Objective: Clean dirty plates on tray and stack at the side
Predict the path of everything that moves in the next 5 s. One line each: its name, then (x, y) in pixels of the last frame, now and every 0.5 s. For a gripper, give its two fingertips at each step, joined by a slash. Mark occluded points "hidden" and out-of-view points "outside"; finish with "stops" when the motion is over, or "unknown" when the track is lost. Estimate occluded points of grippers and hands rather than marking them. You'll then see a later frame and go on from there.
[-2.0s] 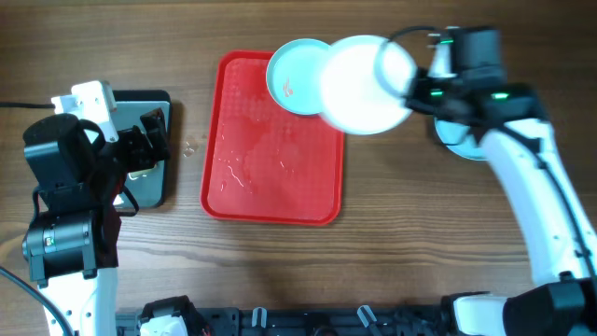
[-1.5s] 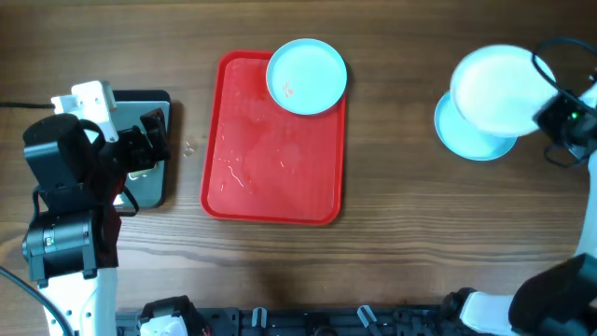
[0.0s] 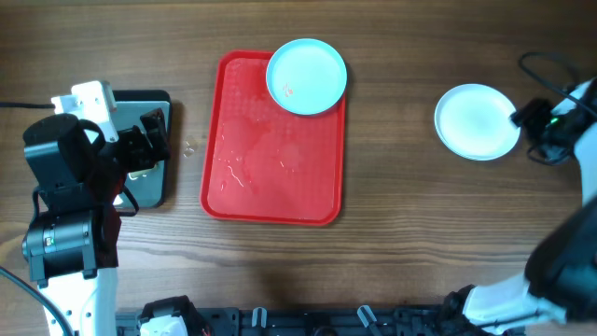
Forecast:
light blue plate: (306, 77) (306, 77) (306, 77) (306, 77) (298, 80) (290, 83) (282, 87) (282, 102) (283, 118) stops
robot's left gripper: (104, 124)/(160, 113) (107, 123)/(163, 114) (107, 124)/(163, 114) (110, 123)/(165, 114) (111, 123)/(166, 114) (111, 123)/(166, 114) (111, 123)/(166, 114) (111, 123)/(166, 114) (111, 124)/(166, 115) (112, 131)/(164, 117) (120, 151)/(164, 129)
robot's right gripper: (517, 112)/(536, 131) (454, 59)/(478, 67) (335, 89)/(354, 97) (323, 102)/(338, 113) (318, 101)/(331, 114) (312, 97)/(325, 110) (317, 106)/(317, 106) (318, 111)/(319, 112) (316, 124)/(326, 127) (309, 98)/(331, 102) (322, 84)/(348, 83)

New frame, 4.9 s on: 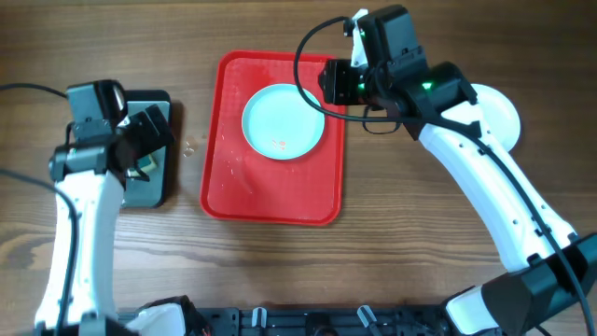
green and yellow sponge: (140, 163) (140, 163) (140, 163) (140, 161) (140, 160) (140, 159) (135, 148) (146, 138) (231, 99) (268, 120) (266, 122)
robot's left gripper: (118, 148)/(163, 126) (117, 155)/(149, 136) (121, 155)/(146, 139) (128, 160)/(150, 147) (135, 160)/(147, 153) (141, 156)/(141, 155) (134, 148)/(134, 147) (147, 132)/(147, 132) (233, 108)/(234, 108) (268, 126)/(268, 126) (267, 128)/(267, 127)
robot's right gripper: (321, 81)/(347, 81) (325, 90)/(351, 89) (326, 91)/(352, 90) (327, 92)/(352, 90) (327, 92)/(352, 90) (327, 92)/(352, 90) (327, 92)/(352, 90) (329, 87)/(354, 86) (327, 91)/(347, 92) (308, 101)/(324, 101) (308, 104)/(324, 105)

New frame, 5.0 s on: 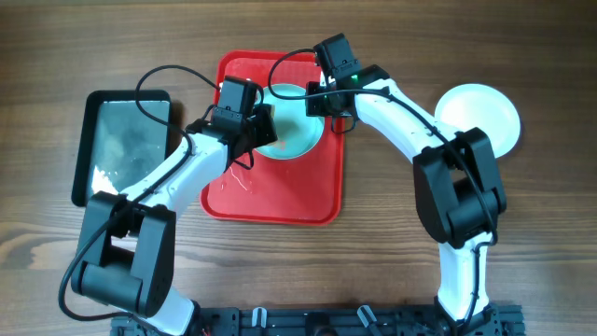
light blue plate: (283, 121) (283, 121) (283, 118) (283, 113) (282, 108) (282, 109) (281, 109) (281, 108) (281, 108) (278, 113) (278, 113)
green and yellow sponge: (266, 122) (266, 122) (267, 119) (268, 115) (268, 112) (265, 115) (262, 118) (267, 111) (287, 112) (283, 115) (260, 108)
robot's left gripper: (267, 128)/(267, 127) (267, 126)/(267, 126) (267, 126)/(267, 126) (266, 112)/(266, 112) (269, 116)/(269, 116) (264, 119)/(264, 119) (255, 116)/(255, 116) (268, 110)/(268, 110) (291, 118)/(291, 118) (281, 121)/(281, 121) (256, 104)/(256, 104)
robot's right gripper: (308, 104)/(324, 105) (311, 107)/(324, 108) (320, 112)/(320, 112) (320, 118)/(320, 118) (316, 120)/(317, 121) (315, 122)/(315, 122) stops

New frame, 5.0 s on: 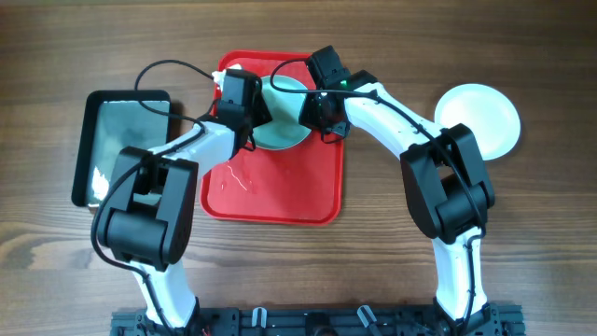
light blue plate: (278, 113) (278, 113) (278, 118) (278, 117) (279, 116) (279, 116) (274, 117) (272, 118) (271, 103) (274, 90) (292, 89)
green and yellow sponge: (260, 108) (262, 109) (263, 112) (259, 110) (257, 109) (267, 110) (246, 111) (228, 88) hidden hidden (139, 155)
robot's left gripper: (256, 104)/(256, 104) (263, 106)/(263, 106) (262, 116)/(262, 116) (251, 116)/(252, 116) (264, 110)/(264, 110) (274, 114)/(274, 114) (246, 117)/(246, 117) (231, 97)/(232, 97) (159, 108)/(159, 107) (132, 125)/(132, 125) (115, 140)/(161, 132)
robot's right gripper: (313, 124)/(313, 124) (313, 124)/(313, 124) (313, 125)/(314, 125) (313, 125)/(313, 125) (313, 125)/(314, 125) (313, 125)/(314, 125) (311, 126)/(312, 126) (311, 126)/(311, 126) (311, 124)/(311, 124) (318, 92)/(319, 92) (343, 93)/(343, 93)

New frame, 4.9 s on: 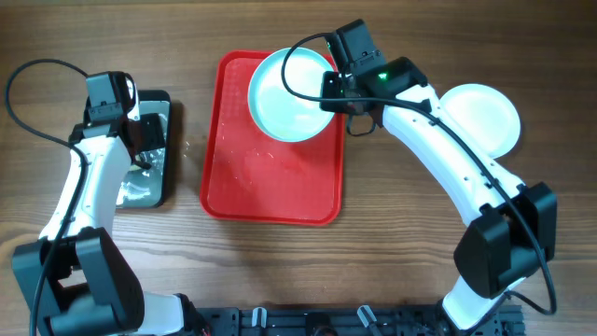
light blue plate: (292, 94) (294, 70) (299, 66) (299, 83) (294, 86) (304, 94) (327, 93) (370, 78) (428, 94) (486, 109) (482, 114)
robot's left gripper: (118, 139)/(156, 133) (122, 117)/(171, 109) (106, 102)/(165, 99) (104, 109)/(165, 109) (105, 109)/(166, 109) (98, 108)/(160, 107) (86, 106)/(149, 103) (96, 114)/(155, 109) stops
robot's right gripper: (338, 95)/(338, 95) (362, 70)/(363, 70) (343, 63)/(343, 62) (307, 80)/(307, 80) (300, 70)/(300, 70) (318, 83)/(318, 83) (338, 92)/(338, 92) (461, 77)/(461, 77) (542, 119)/(543, 119) (531, 126)/(531, 126) (524, 125)/(530, 129)

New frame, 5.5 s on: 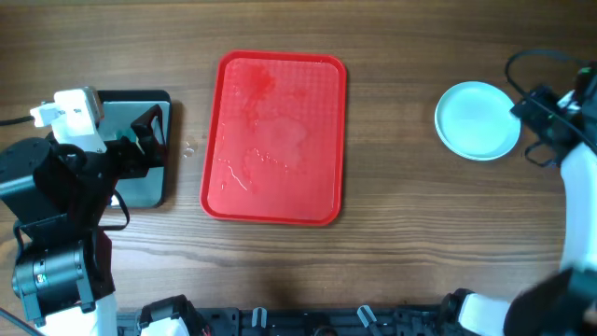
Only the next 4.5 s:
robot's left gripper: (99, 115)/(157, 109) (113, 128)/(166, 120) (118, 132)/(169, 123) (121, 133)/(171, 123) (122, 133)/(171, 124) (122, 133)/(171, 124) (122, 133)/(172, 124) (122, 133)/(172, 124) (128, 146)/(176, 135) (148, 168)/(197, 167)
robot's right gripper: (527, 101)/(561, 128) (498, 112)/(546, 139) (487, 123)/(534, 150) (470, 128)/(512, 155) (465, 92)/(499, 121) (482, 130)/(522, 163) (489, 201)/(528, 227) (479, 221)/(502, 257) stops

